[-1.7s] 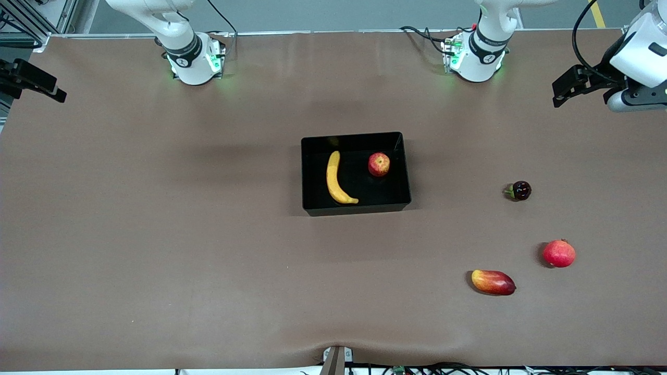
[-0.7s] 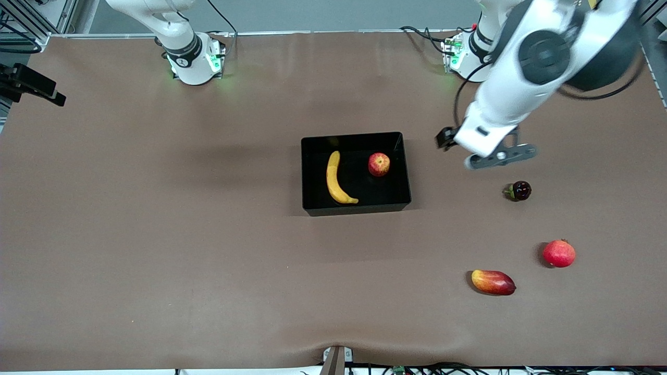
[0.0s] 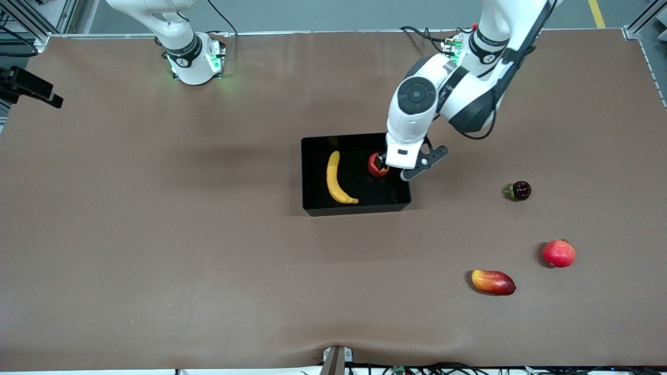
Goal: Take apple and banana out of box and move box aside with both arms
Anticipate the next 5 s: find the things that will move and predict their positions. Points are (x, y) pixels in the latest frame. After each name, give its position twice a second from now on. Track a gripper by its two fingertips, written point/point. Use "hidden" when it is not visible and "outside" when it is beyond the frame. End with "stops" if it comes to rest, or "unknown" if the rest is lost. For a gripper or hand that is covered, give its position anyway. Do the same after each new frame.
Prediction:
red-yellow apple: (379, 165) (379, 165) hidden hidden hidden (476, 201) (510, 215) (517, 221) (495, 223) (482, 223) (480, 223)
robot's left gripper: (385, 166)/(409, 149) (369, 168)/(390, 150) (367, 173)/(386, 155) (369, 176)/(383, 162) (385, 178)/(403, 162) (459, 208)/(479, 193) (507, 223)/(526, 211) (510, 228)/(529, 217) (494, 230)/(513, 220) (473, 230)/(490, 219) (466, 232)/(490, 218)

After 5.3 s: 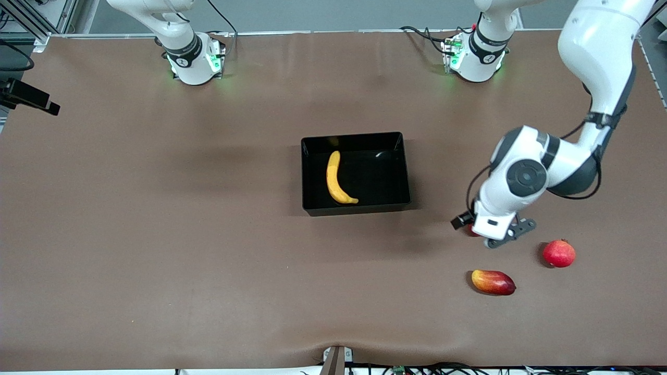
yellow banana: (338, 179) (338, 179) (338, 179) (338, 179) (342, 179) (346, 173) (404, 186) (469, 202) (526, 218) (528, 232) (529, 246)
black box: (355, 174) (355, 174) (355, 174) (355, 174) (355, 174) (355, 174) (355, 174) (355, 174) (353, 175) (331, 180) (300, 185)
robot's left gripper: (459, 224)/(485, 210) (386, 195)/(412, 181) (336, 176)/(364, 169) (324, 182)/(349, 176) (329, 183)/(339, 181) (329, 175)/(340, 173) (389, 180)/(402, 178) (473, 200)/(486, 201) (512, 214)/(525, 217) (522, 229)/(533, 234) (518, 236)/(528, 242)
robot's right gripper: (17, 105)/(57, 110) (17, 105)/(56, 110) (22, 110)/(61, 116) (41, 127)/(78, 133) (65, 141)/(99, 146) (124, 166)/(153, 170) (205, 178)/(233, 183) (280, 178)/(306, 184) (299, 175)/(317, 178) (299, 180)/(301, 181) (245, 177)/(247, 178)

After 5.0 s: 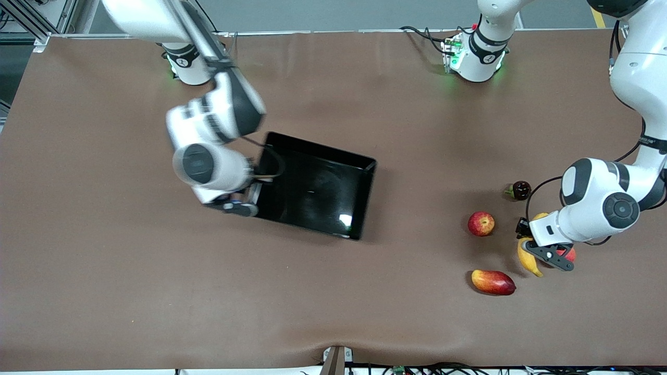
black box: (312, 185) (200, 182) (148, 183) stops
robot's left gripper: (519, 236)/(530, 242) (508, 236)/(519, 241) (514, 236)/(542, 247) (540, 218)/(579, 223) (564, 191)/(612, 191) (568, 161)/(619, 159) (578, 137)/(627, 132) (578, 125)/(626, 120) (571, 120)/(619, 116) (575, 120)/(623, 116) (580, 118)/(629, 115)
robot's right gripper: (255, 178)/(256, 178) (131, 180)/(133, 180) (92, 187)/(93, 187) (97, 189)/(99, 189) (79, 185)/(98, 184) (28, 183)/(62, 176) outside/(44, 123) (31, 111)/(77, 112) (2, 109)/(47, 108) stops

